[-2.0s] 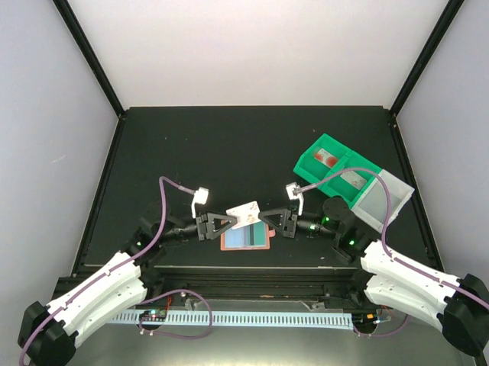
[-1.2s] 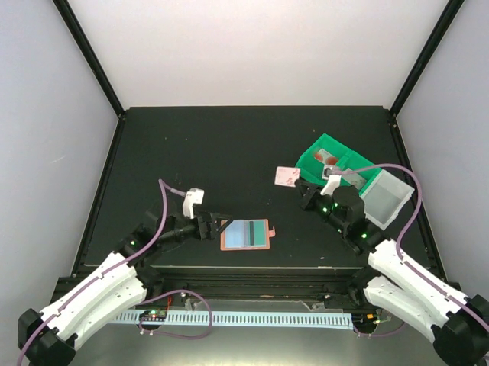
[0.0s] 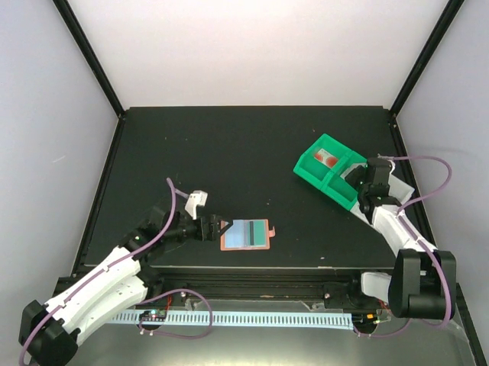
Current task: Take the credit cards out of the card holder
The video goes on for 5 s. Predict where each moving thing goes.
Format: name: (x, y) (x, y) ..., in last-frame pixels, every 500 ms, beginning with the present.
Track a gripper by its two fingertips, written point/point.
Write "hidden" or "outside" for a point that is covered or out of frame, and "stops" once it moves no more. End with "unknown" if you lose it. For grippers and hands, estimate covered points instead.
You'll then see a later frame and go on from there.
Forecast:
left gripper: (233, 222)/(232, 224) (233, 222)/(232, 224) (232, 221)/(232, 223) (231, 221)/(230, 223) (232, 221)/(231, 224) (236, 223)/(235, 225) (237, 227)/(236, 229) (237, 231)/(237, 233) stops
right gripper: (345, 178)/(346, 180) (344, 171)/(346, 174) (342, 169)/(345, 173) (347, 165)/(350, 171) (345, 163)/(348, 170) (321, 175)/(326, 185) (290, 201)/(293, 207) (258, 226)/(260, 229) (254, 233)/(255, 235) (258, 233)/(259, 236) (259, 233)/(260, 236)

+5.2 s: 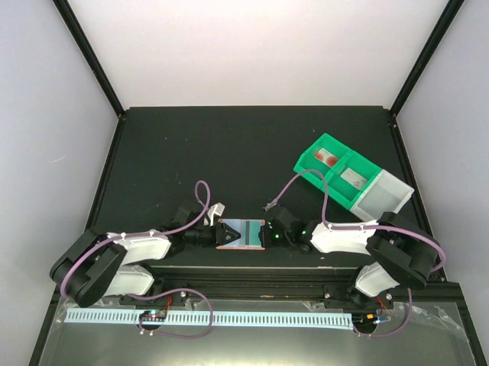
teal card with black stripe: (252, 233) (252, 233) (251, 233) (251, 233) (251, 233) (251, 233) (250, 232) (247, 232) (244, 231) stops
right gripper: (258, 233)/(260, 236) (258, 233)/(260, 236) (258, 233)/(259, 236) (258, 233)/(259, 236) (258, 233)/(259, 236) (258, 234)/(260, 237) (259, 235)/(261, 237) (260, 236)/(261, 238) (259, 236)/(261, 238) (251, 231)/(253, 233) (241, 228)/(243, 231)

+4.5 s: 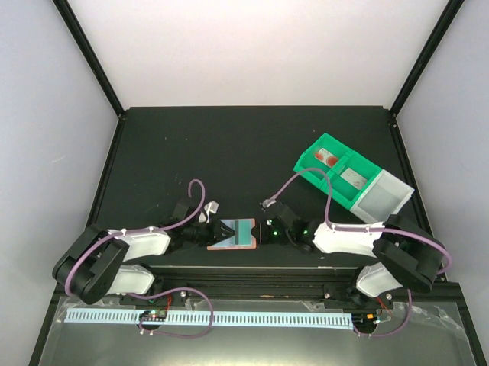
right gripper: (251, 230)/(252, 233) (240, 228)/(242, 231) (240, 227)/(242, 230) (244, 226)/(245, 228) stops

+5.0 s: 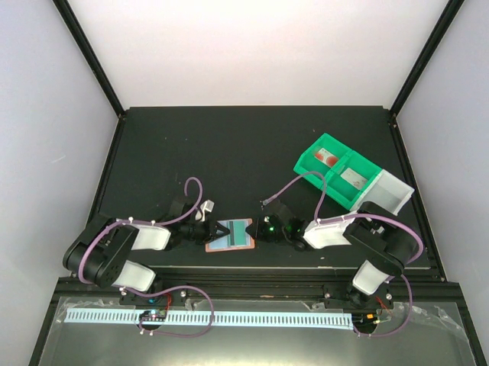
teal card with black stripe: (237, 233) (235, 233) (234, 233) (233, 233) (233, 233) (232, 233) (233, 233) (232, 232) (230, 232) (229, 231) (220, 223)
left gripper: (231, 231)/(230, 233) (229, 231)/(228, 233) (228, 231)/(227, 232) (228, 230)/(227, 232) (227, 228)/(226, 231) (227, 227)/(226, 231) (227, 228)/(227, 231) (227, 227)/(226, 231) (225, 225)/(224, 230) (224, 226)/(223, 229) (216, 220)/(215, 223)

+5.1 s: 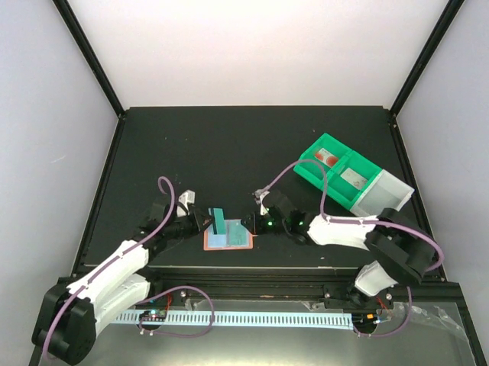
teal card with black stripe: (218, 221) (217, 216) (217, 218) (217, 221) (220, 223) (225, 225) (237, 208) (282, 189) (329, 174) (377, 176) hidden
left gripper: (214, 219)/(213, 221) (213, 214)/(213, 216) (214, 216)/(213, 218) (214, 219)/(213, 221) (216, 218)/(215, 222) (216, 206)/(210, 217) (217, 200)/(211, 209) (217, 203)/(211, 211) (217, 207)/(212, 213) (220, 212)/(215, 217) (222, 213)/(217, 218)
right gripper: (240, 221)/(242, 224) (235, 214)/(237, 223) (230, 223)/(229, 236) (226, 226)/(228, 238) (226, 227)/(228, 234) (231, 227)/(232, 230) (245, 212)/(245, 214) (286, 194)/(287, 196) (331, 180)/(332, 182) (372, 186)/(374, 188) (380, 190)/(382, 192)

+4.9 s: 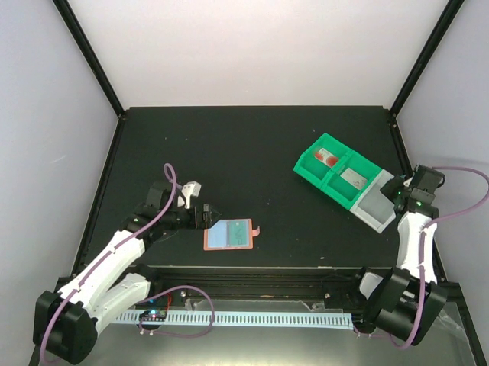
orange card holder: (228, 235) (228, 235) (228, 235) (228, 235) (230, 235) (233, 235) (238, 236) (240, 236) (243, 237) stops
left gripper: (222, 213)/(217, 218) (222, 210)/(218, 215) (222, 205)/(218, 211) (223, 207)/(218, 212) (225, 212)/(221, 216) (227, 218)/(225, 221) (231, 223)/(230, 226) (231, 226)/(231, 228) (234, 228)/(233, 230) stops
right gripper: (380, 189)/(382, 191) (377, 192)/(379, 194) (374, 193)/(377, 197) (379, 186)/(383, 191) (353, 190)/(356, 196) (317, 197)/(320, 203) (279, 213)/(282, 218) (253, 225)/(256, 229) (245, 232)/(247, 234) stops

